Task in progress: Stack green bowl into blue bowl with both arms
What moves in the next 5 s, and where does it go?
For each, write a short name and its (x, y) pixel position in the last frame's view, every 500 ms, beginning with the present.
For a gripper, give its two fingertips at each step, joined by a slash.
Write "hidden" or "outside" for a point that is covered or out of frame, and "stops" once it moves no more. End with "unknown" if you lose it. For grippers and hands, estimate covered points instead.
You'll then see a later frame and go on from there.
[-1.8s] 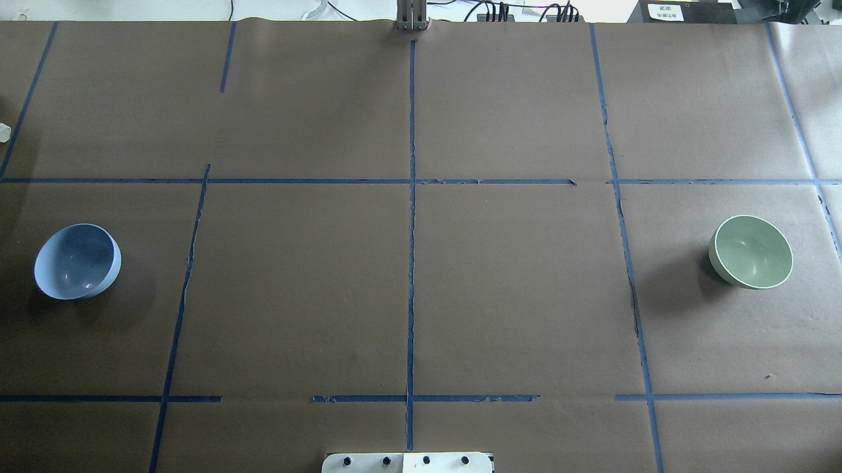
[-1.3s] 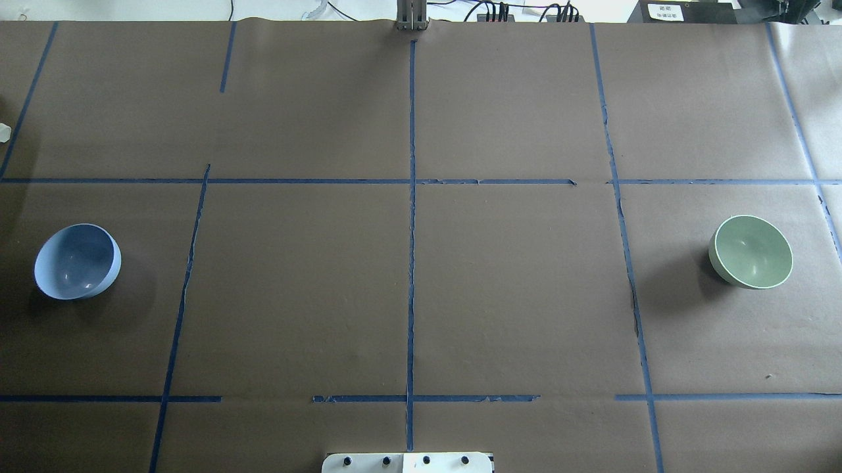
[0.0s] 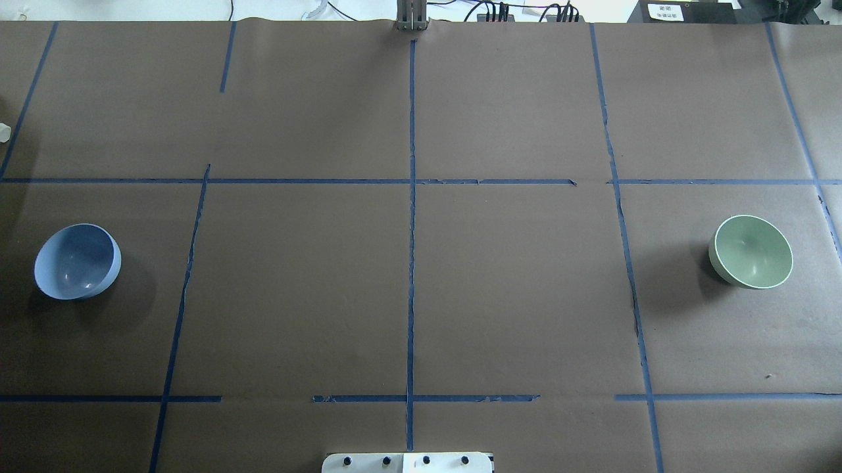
blue bowl: (78, 261) (78, 261) (94, 256) (112, 250) (176, 219) (307, 217) (416, 228) (413, 231) (407, 232) stops
robot's left gripper: outside outside/(23, 245) (13, 263)/(59, 262) (50, 265)/(55, 265) (137, 225)/(139, 225) (313, 229)/(315, 229) (378, 240)/(381, 239) (375, 241)/(378, 241) (331, 235)/(361, 231) (144, 198)/(195, 206) outside

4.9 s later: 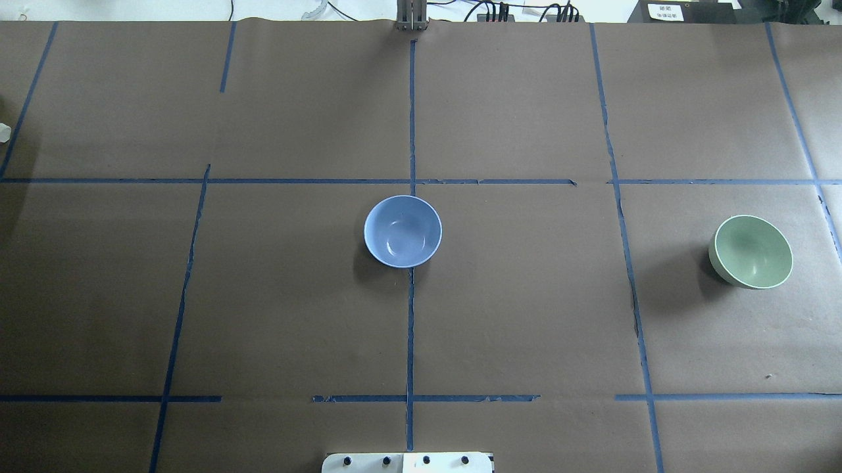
green bowl: (751, 252) (751, 252) (751, 252) (751, 252) (682, 232) (578, 201) (473, 171) (403, 205) (398, 225) stops
robot's right gripper: outside (828, 216)/outside (776, 235)/(820, 235) (759, 248)/(792, 248) (764, 242)/(769, 242) (676, 188)/(678, 189) (515, 182)/(517, 183) (432, 225)/(434, 226) (434, 247)/(436, 248) (436, 248)/(439, 249) (458, 188)/(496, 203)

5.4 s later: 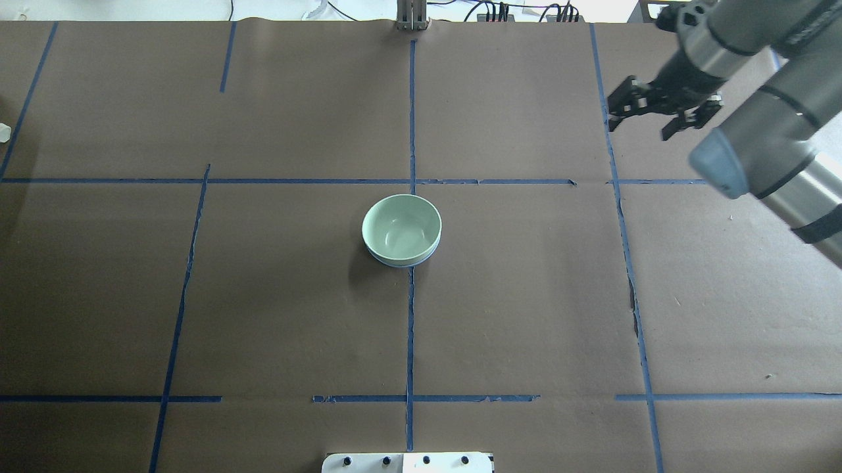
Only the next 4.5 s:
robot's right gripper: (605, 130)/(654, 138) (798, 157)/(841, 150) outside outside outside outside stops

